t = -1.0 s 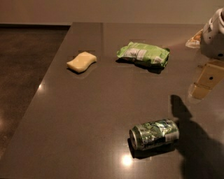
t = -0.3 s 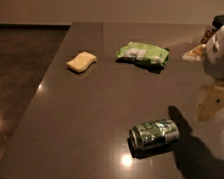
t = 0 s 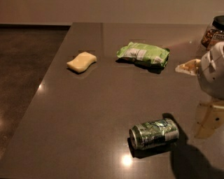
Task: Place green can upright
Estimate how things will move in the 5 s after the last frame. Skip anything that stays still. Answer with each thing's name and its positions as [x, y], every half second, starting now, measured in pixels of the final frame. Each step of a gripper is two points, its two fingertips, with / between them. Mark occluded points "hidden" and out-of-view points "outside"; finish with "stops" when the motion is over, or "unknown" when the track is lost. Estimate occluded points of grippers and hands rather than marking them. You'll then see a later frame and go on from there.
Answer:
green can: [154, 135] [154, 135] [154, 135] [154, 135] [154, 135] [154, 127] [151, 115] [146, 110] [141, 105] [141, 103] [143, 102]
robot gripper: [176, 69]/[197, 138] [156, 87]/[182, 161] [138, 102]/[168, 173] [133, 112]/[158, 170] [137, 122]/[147, 154] [137, 113]/[146, 145] [135, 100]/[139, 132] [130, 94]/[132, 125] [127, 89]/[126, 117] [129, 86]/[126, 110] [135, 85]/[130, 108]

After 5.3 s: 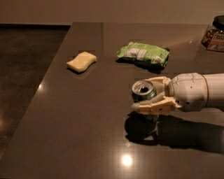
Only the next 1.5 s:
robot gripper: [138, 85]/[133, 107] [139, 86]/[134, 108] [140, 87]/[133, 108] [145, 78]/[137, 123]

